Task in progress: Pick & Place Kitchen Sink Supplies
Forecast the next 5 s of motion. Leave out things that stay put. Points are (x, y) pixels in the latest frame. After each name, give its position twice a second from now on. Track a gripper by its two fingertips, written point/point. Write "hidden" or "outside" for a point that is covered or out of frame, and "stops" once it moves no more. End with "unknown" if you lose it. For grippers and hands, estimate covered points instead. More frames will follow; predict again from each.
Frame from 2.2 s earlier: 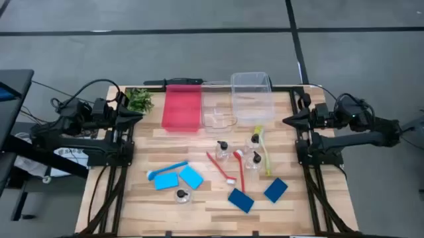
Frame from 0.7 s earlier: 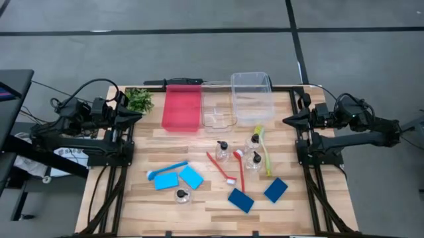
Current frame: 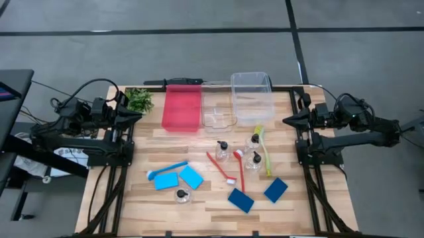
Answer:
left gripper: (142, 116)/(142, 114) (142, 115)/(142, 113) (154, 120)/(154, 118) (165, 150)/(166, 148) (170, 166)/(172, 163) (176, 179)/(179, 174) (173, 185)/(178, 176) (169, 188)/(175, 180) (168, 187)/(173, 178) (168, 180)/(173, 171) (168, 173)/(172, 164)
right gripper: (282, 120)/(282, 122) (282, 120)/(282, 122) (288, 112)/(288, 114) (277, 120)/(277, 122) (261, 131)/(261, 133) (256, 134)/(256, 136) (258, 133)/(258, 135) (259, 133)/(259, 138) (259, 133)/(260, 139) stops

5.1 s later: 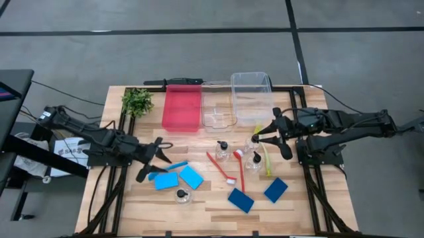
left gripper: (168, 172)/(172, 163) (169, 181)/(174, 173) (175, 185)/(179, 176) (176, 186)/(181, 177) (176, 187)/(181, 177) (174, 190)/(181, 178) (176, 193)/(183, 181) (177, 196)/(185, 184) (178, 198)/(186, 186) (180, 199)/(188, 187) (182, 201)/(190, 189)

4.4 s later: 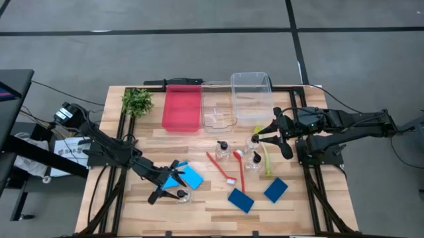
clear soap dispenser with black pump: (182, 196) (182, 196) (182, 196) (182, 196) (182, 196) (182, 196) (182, 196) (183, 196) (184, 196) (183, 188) (183, 167)
left gripper: (180, 199)/(187, 187) (182, 201)/(190, 189) (184, 202)/(191, 190) (184, 202)/(191, 189) (184, 202)/(191, 189) (184, 202)/(191, 190) (185, 200)/(190, 192) (185, 200)/(189, 193) (185, 200)/(189, 192) (178, 192)/(182, 184) (177, 168)/(179, 160)

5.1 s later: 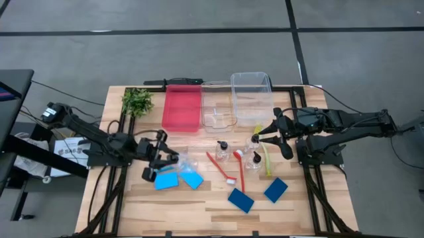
clear soap dispenser with black pump: (183, 163) (177, 130) (172, 102) (170, 96) (170, 92) (170, 89) stops
left gripper: (177, 162)/(179, 154) (174, 128)/(173, 121) (172, 99)/(168, 93) (171, 88)/(165, 83) (170, 82)/(164, 77) (170, 79)/(164, 75) (172, 78)/(167, 74) stops

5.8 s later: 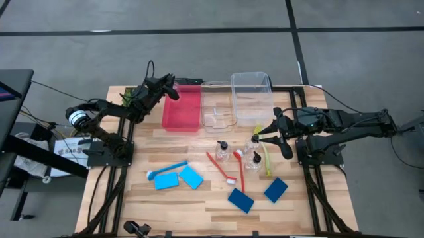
left gripper: (175, 79)/(169, 74) (175, 79)/(169, 74) (176, 81)/(170, 76) (177, 80)/(171, 75) (177, 80)/(171, 75) (179, 81)/(171, 76) (181, 82)/(171, 77) (179, 82)/(169, 76) (178, 81)/(167, 75) (180, 89)/(171, 79) (186, 110)/(182, 96)

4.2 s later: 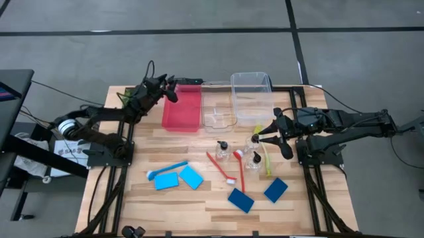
left gripper: (177, 81)/(166, 74) (182, 94)/(175, 83) (189, 131)/(189, 116) (198, 151)/(200, 136) (211, 154)/(211, 140) (218, 155)/(217, 141) (221, 154)/(220, 140) (225, 153)/(223, 139) (229, 153)/(228, 139) stops

